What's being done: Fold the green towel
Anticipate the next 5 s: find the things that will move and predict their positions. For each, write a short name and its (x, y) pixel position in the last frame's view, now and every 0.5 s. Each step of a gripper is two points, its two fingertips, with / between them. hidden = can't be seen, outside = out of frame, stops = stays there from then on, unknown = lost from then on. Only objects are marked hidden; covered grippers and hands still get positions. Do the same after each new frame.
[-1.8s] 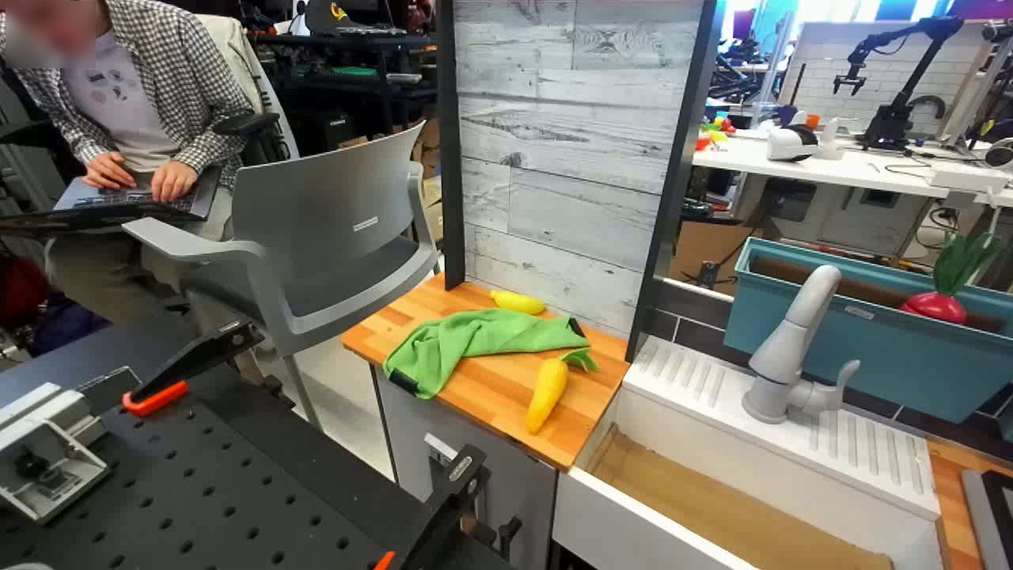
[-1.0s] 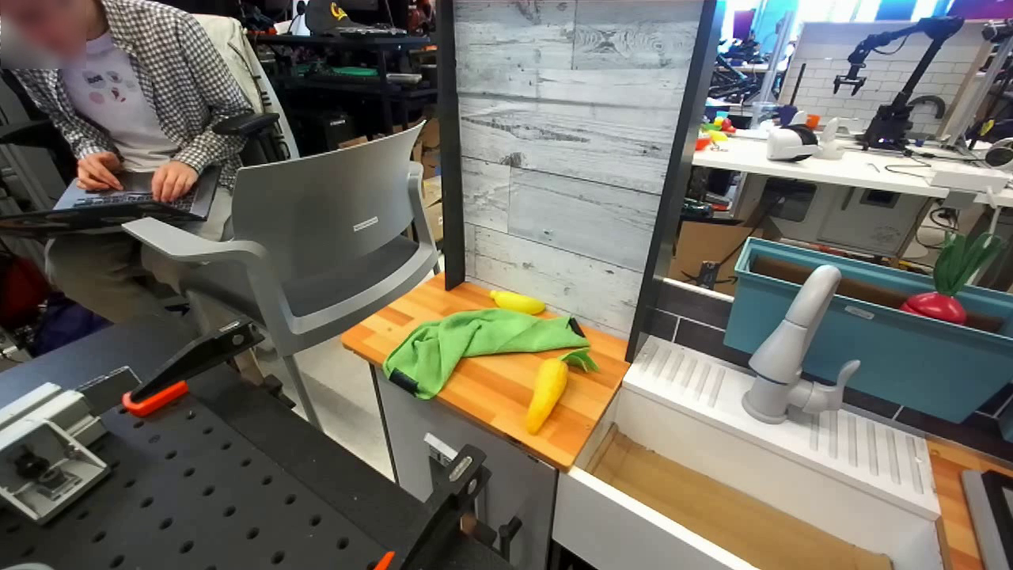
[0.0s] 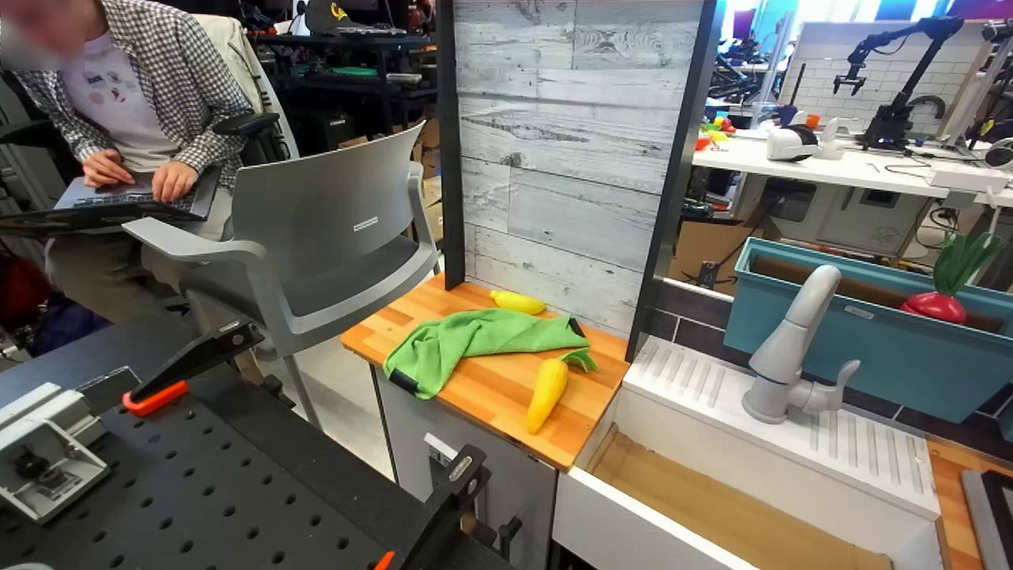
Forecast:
green towel: (473, 344) (473, 344) (473, 344) (473, 344) (473, 344) (473, 344) (473, 344) (473, 344) (473, 344) (481, 340) (495, 340)
gripper: outside outside (438, 126)/(380, 112) (448, 244)/(394, 229) (463, 323)/(410, 311) (476, 367)/(422, 359) (480, 377)/(427, 372) (480, 377)/(427, 372) (484, 377)/(432, 370) (482, 373)/(449, 367) (477, 374)/(471, 373)

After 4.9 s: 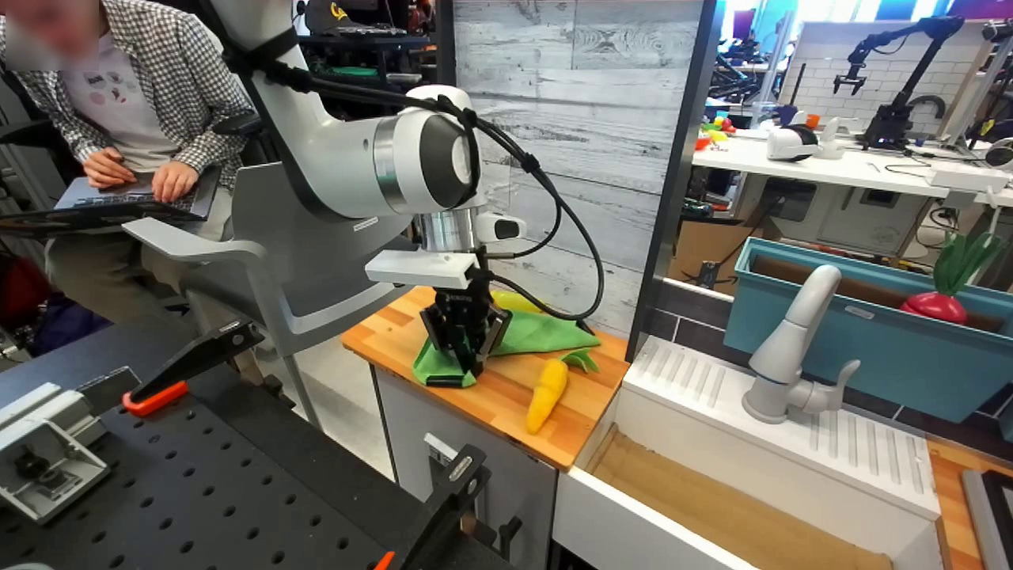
green towel: (495, 340) (489, 339) (491, 335) (492, 331) (506, 321) (520, 311) (527, 322) (527, 325) (519, 318) (492, 314) (465, 310)
gripper: (478, 374)/(468, 372) (466, 371)/(462, 370) (433, 360)/(429, 360) (430, 319)/(426, 319) (471, 278)/(467, 277) (531, 258)/(527, 256) (544, 306)/(541, 304) (552, 348)/(545, 343) (564, 353)/(534, 333) (536, 346)/(497, 322) (509, 340)/(471, 317)

